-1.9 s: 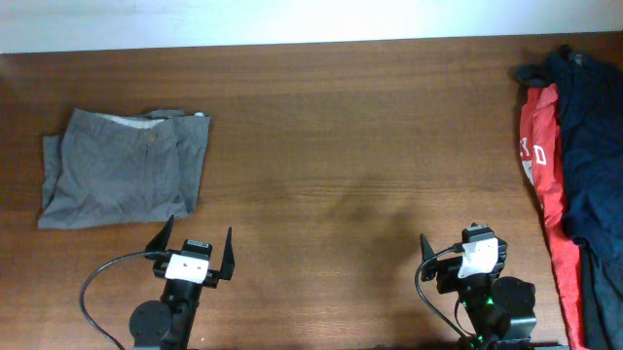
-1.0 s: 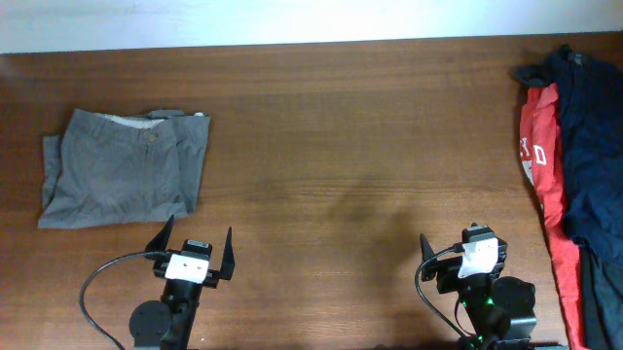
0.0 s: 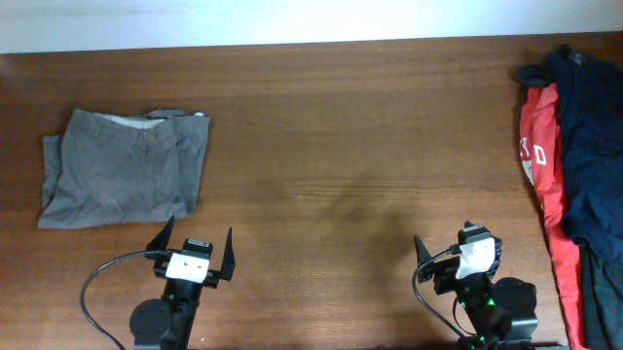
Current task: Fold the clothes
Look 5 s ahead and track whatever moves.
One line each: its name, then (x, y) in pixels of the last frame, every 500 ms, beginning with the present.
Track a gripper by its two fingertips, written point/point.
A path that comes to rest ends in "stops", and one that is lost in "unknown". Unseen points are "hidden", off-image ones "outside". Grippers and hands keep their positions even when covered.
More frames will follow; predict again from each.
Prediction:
navy blue shorts: (594, 154) (594, 154) (594, 154) (594, 154) (594, 154) (594, 154) (594, 154) (594, 154) (594, 154) (540, 123) (421, 117)
robot's left gripper: (173, 218)/(226, 228) (169, 219)/(223, 226) (157, 188)/(214, 195) (164, 150)/(219, 158) (170, 149)/(224, 157) (170, 148)/(224, 157) (170, 147)/(224, 156) (168, 141)/(223, 150) (168, 141)/(223, 150) (162, 120)/(219, 131) (132, 98)/(198, 108)
robot's right gripper: (416, 236)/(464, 222) (414, 235)/(460, 222) (423, 211)/(471, 203) (411, 182)/(456, 184) (522, 87)/(561, 113) (563, 109)/(589, 134) (584, 125)/(590, 130) (581, 114)/(604, 131) (575, 136)/(576, 136) (608, 57)/(608, 57) (426, 54)/(426, 54)

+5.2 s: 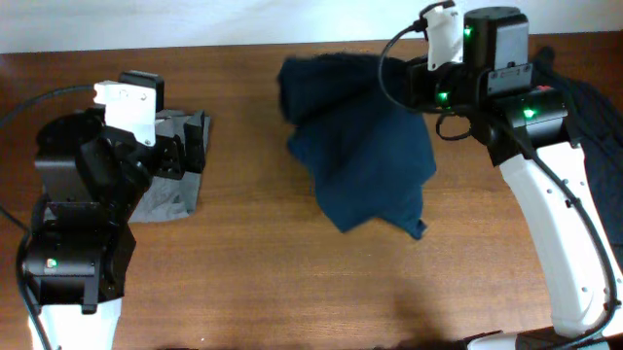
navy blue shorts: (360, 136) (357, 168) (357, 168) (356, 168) (332, 184) (355, 206) (367, 213) (367, 213) (349, 211) (321, 208) (282, 206)
robot's left gripper: (131, 104)/(197, 113) (152, 116)/(210, 124) (175, 132)/(226, 139) (175, 129)/(226, 136) (175, 124)/(226, 132) (175, 124)/(226, 132) (180, 135)/(229, 144) (225, 158)/(249, 166) (258, 174)/(258, 174) (206, 134)/(206, 134) (203, 128)/(203, 128)
robot's right gripper: (406, 66)/(408, 66) (421, 107)/(457, 103) (375, 177)/(411, 168) (377, 204)/(378, 204) (386, 133)/(386, 133) (460, 118)/(481, 117) (421, 152)/(453, 153) (402, 177)/(435, 177) (402, 177)/(435, 176) (400, 192)/(432, 191) (381, 191)/(394, 189)

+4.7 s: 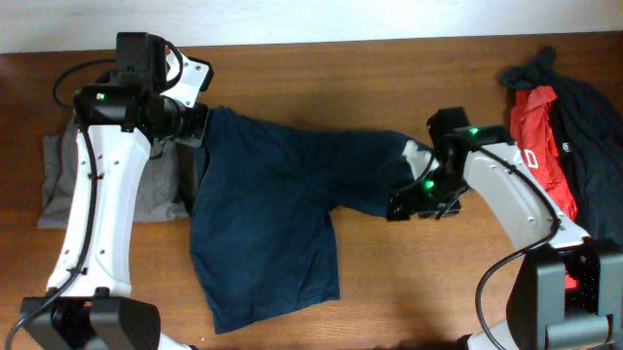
navy blue shorts: (282, 206) (281, 206) (303, 198) (316, 192) (311, 193) (319, 185) (356, 158) stops
robot's left gripper: (198, 125)/(198, 125) (204, 129)/(204, 129) (206, 128)/(206, 128) (217, 122)/(217, 122) (217, 117)/(219, 117) (216, 116)/(221, 117) (206, 114)/(231, 121) (211, 162)/(237, 167) (234, 201)/(234, 201) stops
robot's right gripper: (386, 220)/(416, 217) (384, 184)/(384, 184) (391, 156)/(391, 156) (418, 91)/(425, 94) (365, 167)/(383, 166) (353, 204)/(355, 203) (401, 141)/(411, 141) (403, 130)/(427, 132) (397, 159)/(424, 160) (391, 229)/(419, 231) (391, 274)/(419, 280)

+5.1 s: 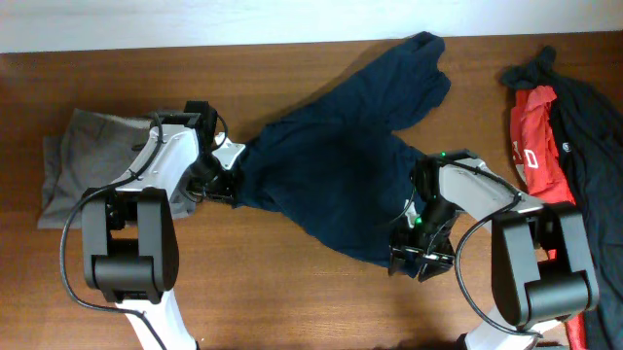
navy blue shorts: (355, 157) (356, 151) (357, 145) (358, 138) (355, 154) (353, 170) (351, 177) (351, 177) (352, 171) (354, 160) (311, 151)
robot's left gripper: (234, 202)/(234, 202) (234, 202)/(234, 202) (233, 200)/(233, 200) (212, 156)/(212, 156) (200, 157)/(201, 158) (194, 178)/(223, 180) (237, 255)/(258, 253) (264, 265)/(278, 269) (267, 262)/(275, 264) (265, 260)/(265, 260) (175, 91)/(175, 91)
robot's right gripper: (389, 274)/(417, 280) (396, 269)/(418, 274) (413, 253)/(413, 253) (462, 200)/(462, 200) (465, 196)/(465, 196) (466, 198)/(466, 198) (467, 198)/(467, 198) (467, 198)/(467, 198) (467, 197)/(467, 197) (468, 191)/(468, 191) (502, 149)/(502, 149)

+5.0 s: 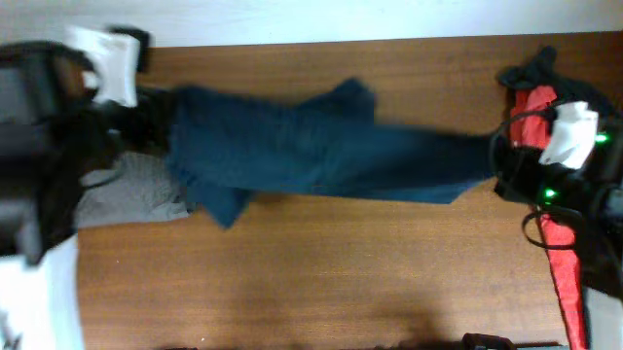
navy blue shorts: (311, 151) (313, 152) (318, 152) (328, 150) (339, 148) (339, 154) (339, 157) (339, 157) (336, 159) (333, 161) (335, 153)
robot's left gripper: (175, 91)/(175, 91) (125, 63)/(125, 63) (173, 3)/(173, 3) outside (217, 89)/(219, 89) (189, 110)/(222, 112) (250, 166)/(277, 171) (250, 223)/(276, 222) (260, 227)/(260, 227) (256, 226)/(256, 226) (246, 228)/(246, 228)
robot's right gripper: (502, 149)/(502, 149) (564, 120)/(564, 121) (549, 57)/(549, 57) outside (494, 133)/(505, 134) (477, 134)/(516, 136) (449, 150)/(479, 157) (447, 160)/(480, 165) (438, 185)/(467, 189) (435, 213)/(435, 213) (445, 130)/(463, 133)

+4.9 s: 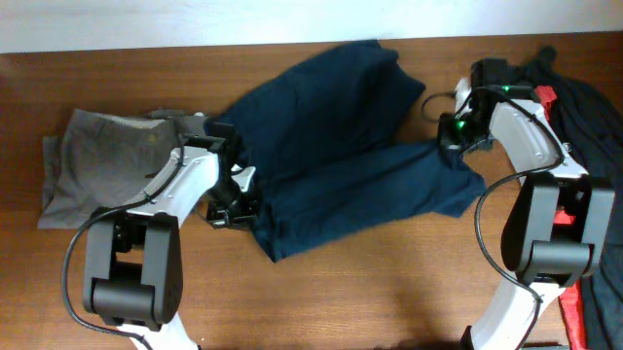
navy blue shorts: (336, 153) (333, 155) (330, 157) (329, 157) (328, 156) (326, 156) (326, 155) (326, 153) (321, 159) (319, 155) (319, 147)
robot's left gripper: (252, 229)/(252, 229) (238, 231)/(241, 231) (233, 215)/(247, 214) (251, 246)/(273, 248) (264, 251)/(264, 251) (238, 213)/(238, 213) (230, 218)/(230, 218) (222, 213)/(222, 213) stops
robot's right gripper: (446, 141)/(449, 141) (451, 161)/(482, 166) (440, 170)/(469, 177) (430, 170)/(457, 178) (438, 173)/(471, 185) (430, 201)/(461, 213) (433, 180)/(434, 180) (446, 112)/(451, 113) (433, 174)/(459, 181) (422, 219)/(439, 226) (424, 207)/(424, 207)

